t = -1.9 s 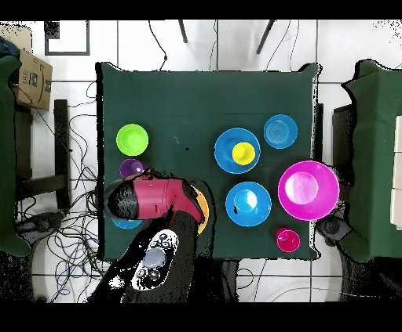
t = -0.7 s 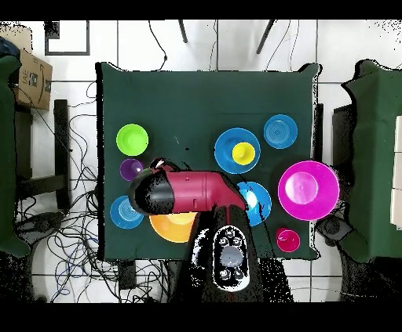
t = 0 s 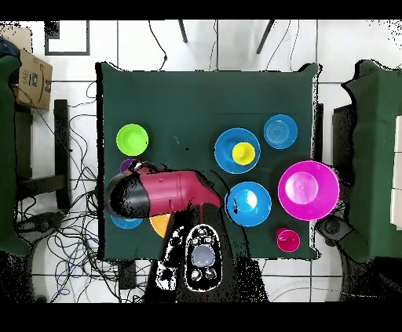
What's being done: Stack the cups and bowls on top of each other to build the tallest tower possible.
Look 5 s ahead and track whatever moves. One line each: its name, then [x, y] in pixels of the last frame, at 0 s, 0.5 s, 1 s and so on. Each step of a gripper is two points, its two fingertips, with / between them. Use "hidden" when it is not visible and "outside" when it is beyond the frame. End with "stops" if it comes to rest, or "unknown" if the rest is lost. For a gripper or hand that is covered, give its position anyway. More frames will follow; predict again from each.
gripper: [154, 163]/[167, 167] [129, 166]/[143, 169] [130, 167]/[142, 170] [142, 168]/[154, 171] [146, 168]/[158, 171] [144, 163]/[156, 166] [150, 151]/[163, 155] [157, 147]/[168, 151] [159, 152]/[169, 156] [158, 154]/[169, 157] [155, 150]/[166, 154]

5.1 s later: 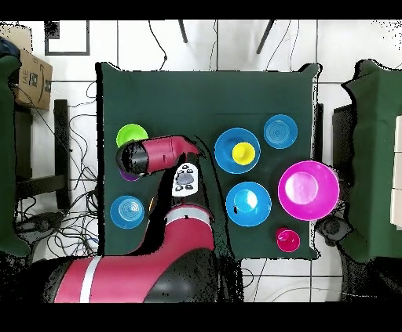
gripper: [155, 149]/[166, 153] [152, 140]/[163, 144] [145, 137]/[156, 141] [135, 140]/[146, 143] [131, 142]/[143, 145] [131, 142]/[143, 145] [133, 142]/[144, 145] [141, 140]/[152, 143] [144, 142]/[155, 146] [142, 143]/[153, 146] [139, 143]/[150, 146]

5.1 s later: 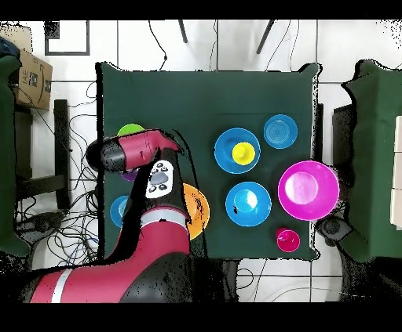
small green bowl: [132, 140] [132, 140] [132, 140] [131, 139] [129, 137] [131, 135] [133, 132] [135, 130] [149, 127] [169, 120] [185, 123]
gripper: [139, 143]/[150, 146] [137, 145]/[148, 148] [137, 148]/[148, 150] [138, 142]/[149, 144] [142, 138]/[144, 138] [144, 137]/[145, 137] [148, 135]/[149, 135] [149, 133]/[150, 134] [153, 132]/[153, 132] [176, 125]/[176, 125] [200, 126]/[200, 126]

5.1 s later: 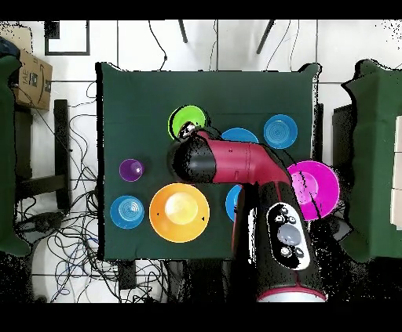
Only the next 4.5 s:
small green bowl: [188, 124] [187, 132] [198, 138] [209, 141] [221, 144] [222, 146] [215, 148] [215, 149] [217, 148] [218, 149]
gripper: [204, 129]/[204, 129] [205, 137]/[205, 137] [214, 142]/[214, 142] [226, 144]/[226, 144] [238, 147]/[238, 147] [239, 148]/[239, 148] [230, 151]/[230, 151] [230, 149]/[230, 149] [232, 148]/[232, 148] [233, 148]/[233, 148]

